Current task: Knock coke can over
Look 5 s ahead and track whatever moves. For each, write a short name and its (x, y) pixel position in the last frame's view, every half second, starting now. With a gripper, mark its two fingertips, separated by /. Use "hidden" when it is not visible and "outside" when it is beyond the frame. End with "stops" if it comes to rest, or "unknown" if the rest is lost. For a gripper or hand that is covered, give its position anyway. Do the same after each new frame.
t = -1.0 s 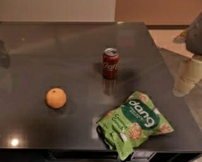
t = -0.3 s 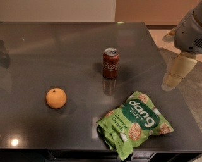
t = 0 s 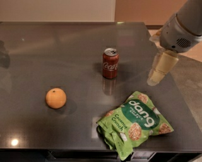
red Coca-Cola can: (110, 63) (110, 63) (110, 63) (110, 63) (110, 63) (110, 63) (110, 63) (111, 63) (111, 63) (114, 61) (120, 60)
robot gripper: (151, 83)/(151, 39) (135, 77)/(138, 39) (122, 73)/(127, 39) (117, 73)/(122, 40) (113, 73)/(120, 43) (111, 74)/(118, 44) (109, 75)/(116, 46) (107, 71)/(112, 50) (106, 66)/(111, 54) (109, 65)/(113, 52) (115, 66)/(117, 51)

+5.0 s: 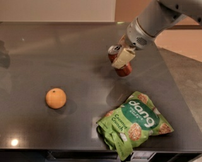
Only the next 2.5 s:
red Coca-Cola can: (120, 60) (122, 62) (122, 65) (119, 67) (117, 69) (116, 71)
robot gripper: (115, 66)/(117, 51) (118, 69)/(119, 53) (118, 72)/(119, 56) (116, 74)/(117, 58) (114, 77)/(115, 61) (113, 78)/(114, 62)

